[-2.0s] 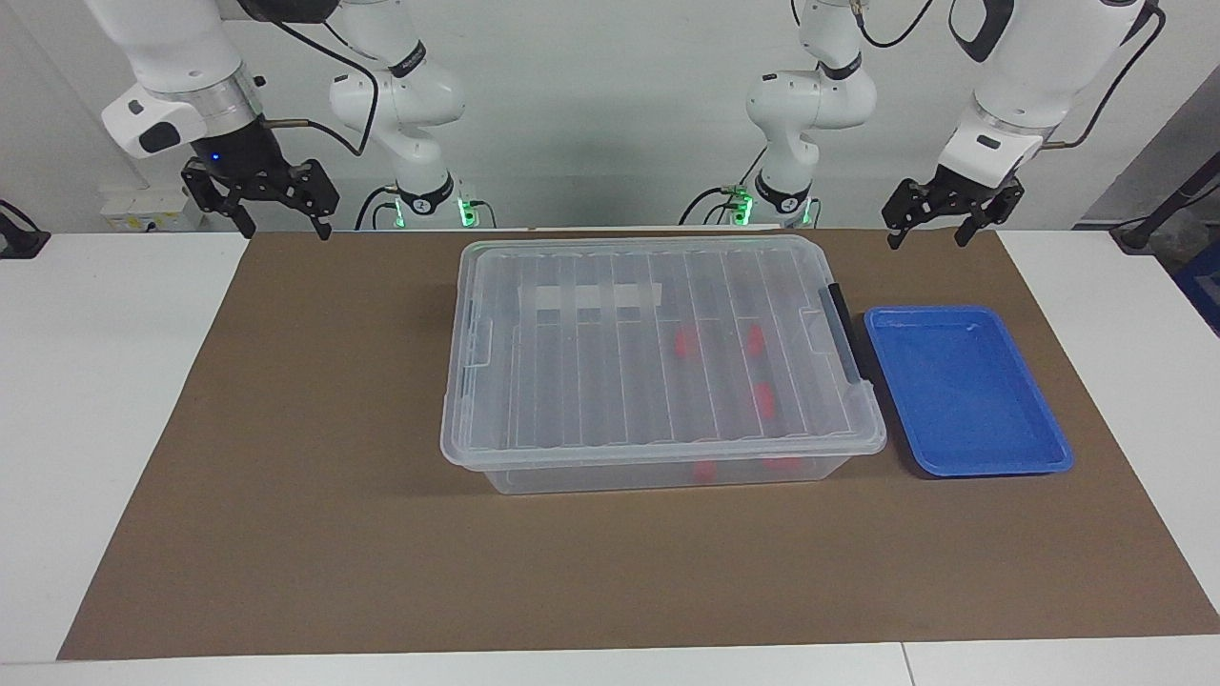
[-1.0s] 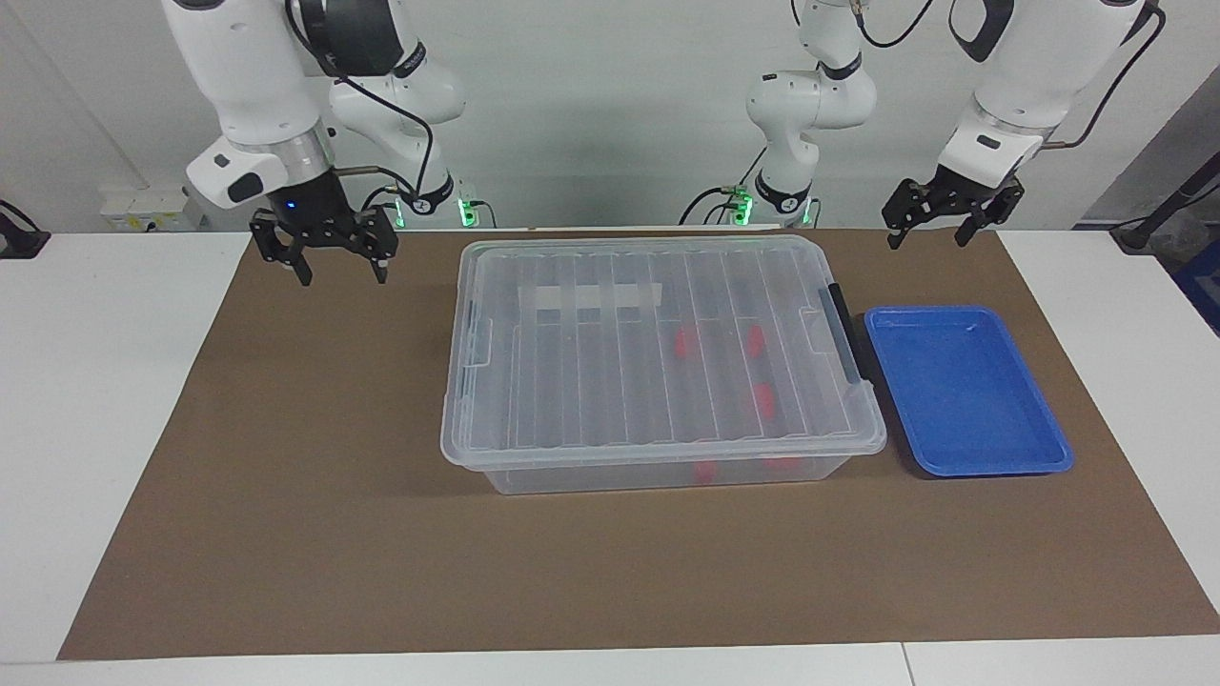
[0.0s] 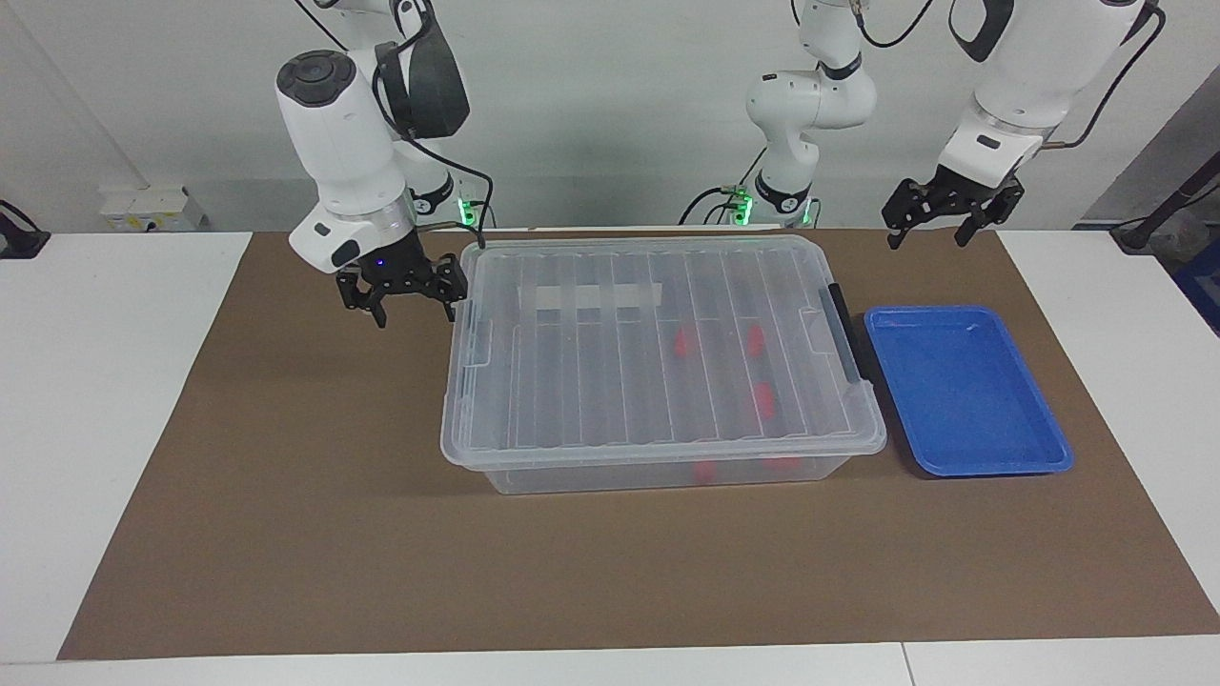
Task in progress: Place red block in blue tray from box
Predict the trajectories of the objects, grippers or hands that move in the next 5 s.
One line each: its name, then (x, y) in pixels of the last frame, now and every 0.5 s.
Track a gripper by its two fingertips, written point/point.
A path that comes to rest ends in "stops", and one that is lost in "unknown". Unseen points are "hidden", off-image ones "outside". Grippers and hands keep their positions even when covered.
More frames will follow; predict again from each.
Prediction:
clear plastic lid: (654, 345) (654, 345) (654, 345) (654, 345) (639, 345) (622, 345) (597, 347) (564, 347) (532, 347) (509, 348) (503, 349)
robot's left gripper: (898, 244)/(960, 240) (898, 244)/(960, 240) (898, 244)/(960, 240) (898, 244)/(960, 240) (898, 244)/(960, 240) (896, 244)/(958, 240) (863, 242)/(927, 242) (849, 245)/(912, 240) (782, 266)/(841, 257) (773, 305)/(828, 295) (759, 339)/(807, 325)
robot's right gripper: (384, 322)/(449, 317) (407, 335)/(467, 329) (424, 337)/(482, 329) (412, 340)/(470, 332) (395, 343)/(454, 336) (370, 346)/(430, 341) (337, 348)/(397, 344) (305, 346)/(367, 342) (283, 344)/(346, 340) (261, 341)/(324, 339) (257, 336)/(321, 335)

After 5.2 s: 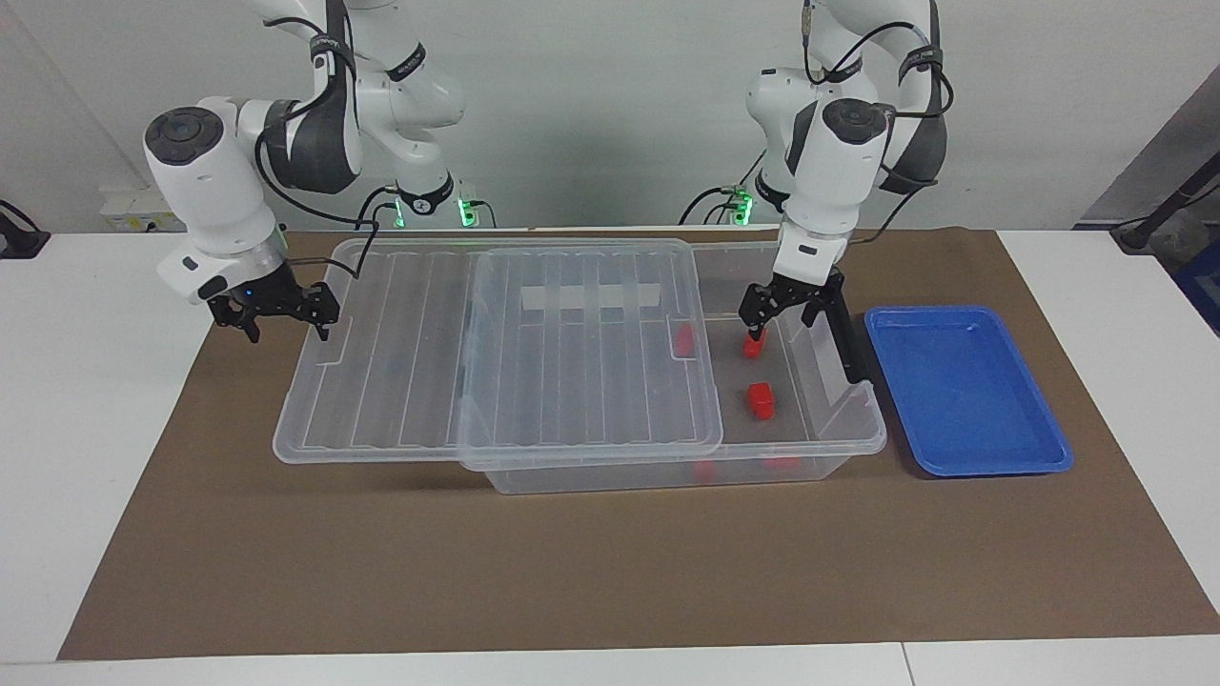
red block: (761, 400) (761, 400) (761, 400) (761, 400) (761, 400) (760, 401) (773, 391) (806, 363) (875, 337) (1003, 326) (1010, 351)
robot's left gripper: (750, 348)/(796, 334) (739, 367)/(784, 353) (739, 384)/(786, 372) (743, 398)/(791, 389) (734, 406)/(782, 398) (747, 409)/(767, 406) (764, 403)/(783, 399) (803, 357)/(824, 354) (886, 337)/(909, 336) (991, 321)/(1015, 322) (999, 346)/(1023, 348)
robot's right gripper: (250, 324)/(317, 324) (220, 242)/(291, 247) (223, 229)/(291, 237) (235, 237)/(302, 246) (243, 244)/(309, 251) (244, 244)/(310, 252) (244, 244)/(310, 252) (245, 244)/(311, 252) (246, 245)/(312, 252) (244, 246)/(311, 253) (189, 285)/(250, 286)

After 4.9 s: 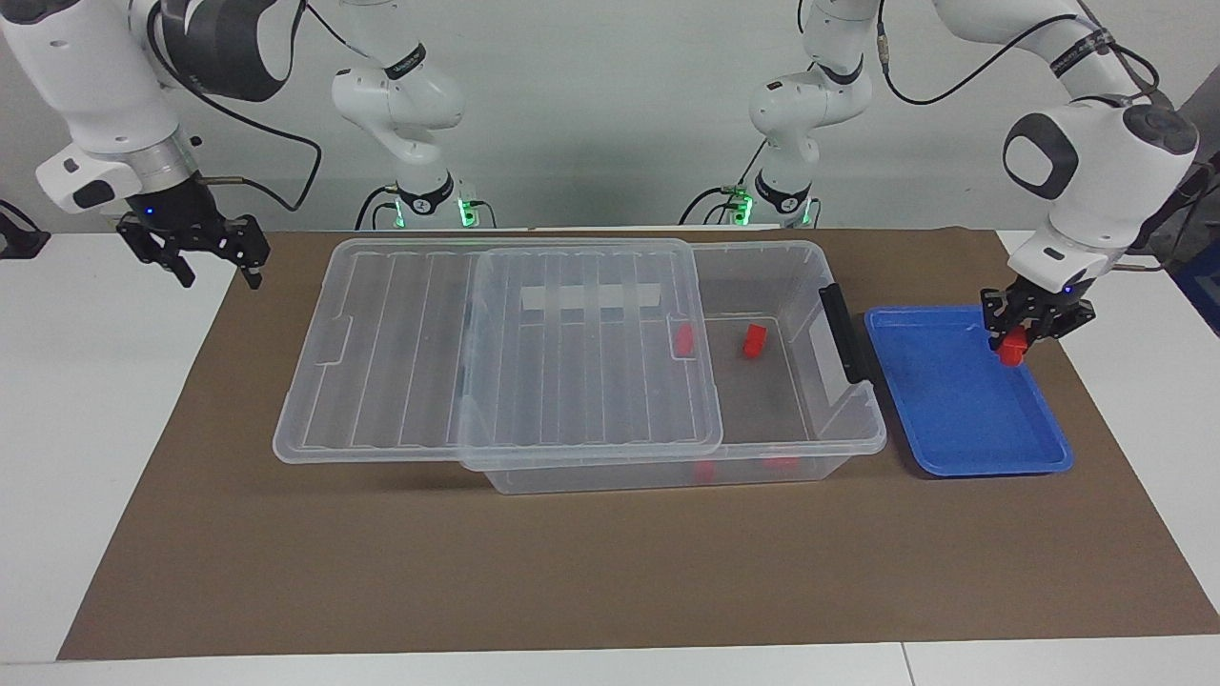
clear plastic lid: (503, 349) (503, 349) (503, 349) (505, 349) (529, 349) (562, 347) (589, 347) (612, 346) (634, 345) (646, 345) (648, 345)
red block: (1012, 347) (993, 374) (972, 389) (960, 391) (949, 399) (943, 403) stops
robot's left gripper: (1001, 341)/(1025, 343) (986, 369)/(1008, 370) (961, 388)/(980, 388) (950, 389)/(969, 389) (939, 399)/(958, 398) (932, 402)/(950, 402) (931, 406)/(949, 406) (929, 408)/(952, 407) (917, 402)/(968, 400) (932, 379)/(989, 379) (932, 324)/(996, 326)
robot's right gripper: (191, 278)/(258, 280) (219, 340)/(228, 340) (255, 360)/(256, 360) (287, 375)/(288, 375) (318, 380)/(318, 380) (360, 380)/(360, 380) (390, 377)/(390, 377) (421, 372)/(421, 372) (433, 370)/(433, 370) (442, 368)/(442, 368) (425, 367)/(425, 367)

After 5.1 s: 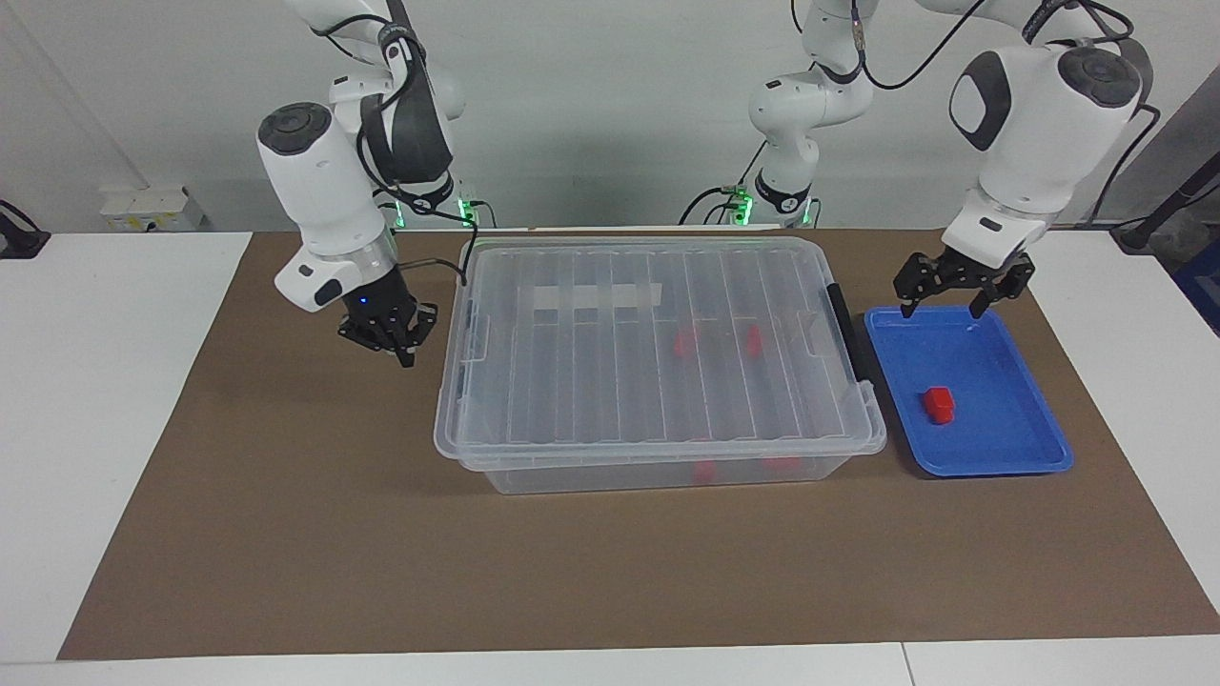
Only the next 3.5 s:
robot's left gripper: (919, 316)/(983, 316) (877, 282)/(940, 279) (869, 241)/(932, 240) (882, 239)/(943, 237) (886, 236)/(948, 233) (916, 240)/(979, 239) stops
robot's right gripper: (412, 363)/(412, 363) (327, 307)/(335, 306) (262, 261)/(321, 267) stops

